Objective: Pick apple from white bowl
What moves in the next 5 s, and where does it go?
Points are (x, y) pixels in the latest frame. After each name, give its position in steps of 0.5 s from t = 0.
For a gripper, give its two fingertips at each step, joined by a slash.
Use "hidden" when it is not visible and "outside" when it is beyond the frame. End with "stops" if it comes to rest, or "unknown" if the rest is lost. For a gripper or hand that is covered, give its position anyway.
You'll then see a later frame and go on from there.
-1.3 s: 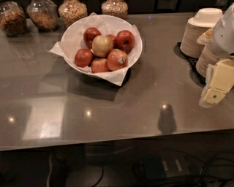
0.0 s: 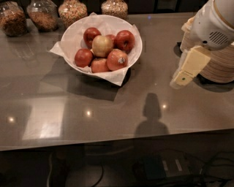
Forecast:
robot gripper: (175, 87)/(184, 28) (156, 74)/(171, 22) (139, 64)/(157, 18) (129, 60)/(146, 17) (119, 57)/(135, 16) (111, 54)/(126, 15) (104, 55)/(119, 18) (100, 59)/(114, 24) (100, 62)/(113, 27) (100, 62)/(111, 30) (99, 62)/(110, 31)

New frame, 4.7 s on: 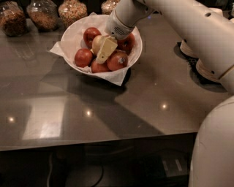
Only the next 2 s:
yellow apple: (102, 46) (102, 46) (103, 45) (105, 43) (106, 41)
robot gripper: (99, 62)/(110, 30) (99, 61)/(109, 32) (99, 58)/(107, 35) (100, 55)/(109, 34) (102, 54)/(109, 32)

